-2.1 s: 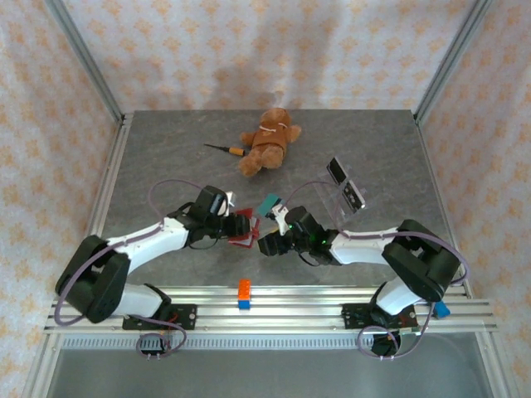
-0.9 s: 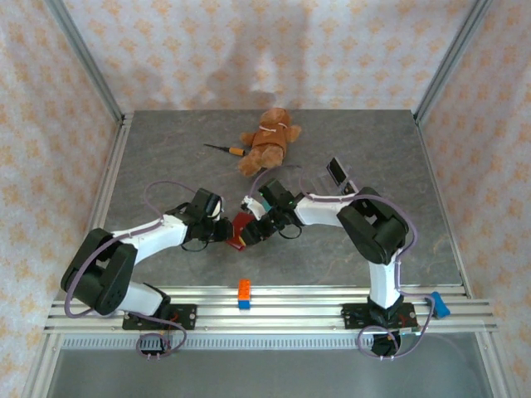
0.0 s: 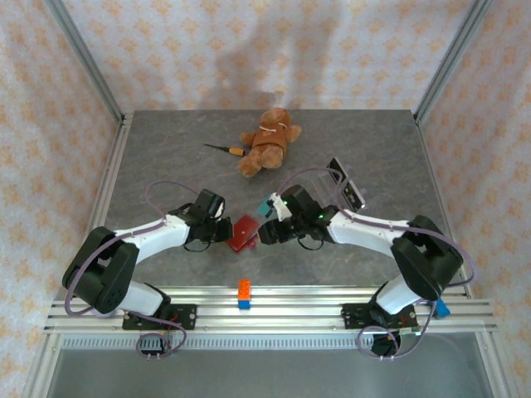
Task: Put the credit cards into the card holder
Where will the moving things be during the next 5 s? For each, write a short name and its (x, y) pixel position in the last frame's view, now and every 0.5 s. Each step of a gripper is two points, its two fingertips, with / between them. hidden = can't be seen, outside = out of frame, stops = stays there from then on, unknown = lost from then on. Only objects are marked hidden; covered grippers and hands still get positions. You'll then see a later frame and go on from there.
red leather card holder: (243, 234) (246, 236) (247, 238) (253, 237) (258, 235) stops
robot's left gripper: (228, 234)/(231, 233) (233, 237)/(235, 237) (228, 237)/(235, 236) (229, 236)/(240, 234) (244, 240)/(251, 239) (244, 243)/(250, 241) (245, 242)/(252, 240) stops
robot's right gripper: (260, 236)/(270, 233) (255, 237)/(268, 241) (258, 240)/(266, 242) (269, 235)/(269, 235) (271, 226)/(273, 227) stops

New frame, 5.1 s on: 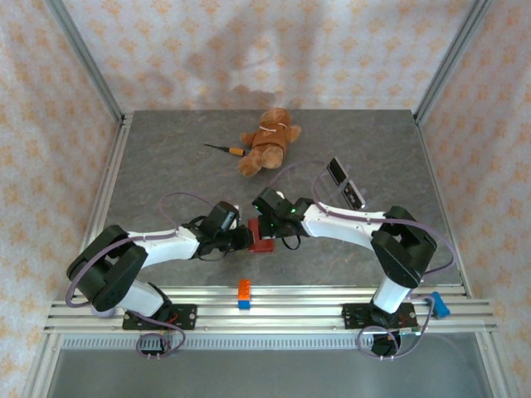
robot's left gripper: (248, 240)/(252, 239) (248, 240)/(252, 239) (248, 240)/(252, 239) (249, 240)/(252, 239) (249, 240)/(252, 239) (246, 240)/(250, 240) (245, 234)/(249, 234) (245, 236)/(249, 235) (244, 237)/(248, 236) (257, 235)/(260, 235) (260, 237)/(261, 237)

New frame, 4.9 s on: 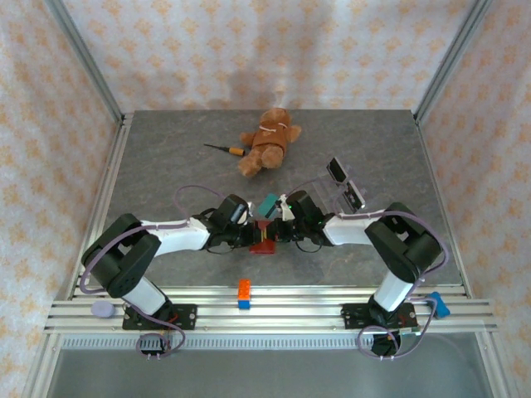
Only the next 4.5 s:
robot's left gripper: (260, 238)/(261, 238) (260, 237)/(261, 237) (260, 237)/(260, 237) (259, 237)/(260, 236) (225, 199)/(243, 198) (151, 199)/(185, 194) (147, 204)/(180, 202) (154, 199)/(185, 198) (161, 190)/(190, 189) (156, 184)/(185, 181)
robot's right gripper: (267, 234)/(267, 234) (267, 233)/(267, 233) (267, 231)/(267, 231) (268, 226)/(274, 227) (310, 183)/(341, 185) (365, 196)/(398, 204) (358, 211)/(390, 214) (349, 202)/(377, 204) (347, 191)/(374, 192) (356, 179)/(383, 184)

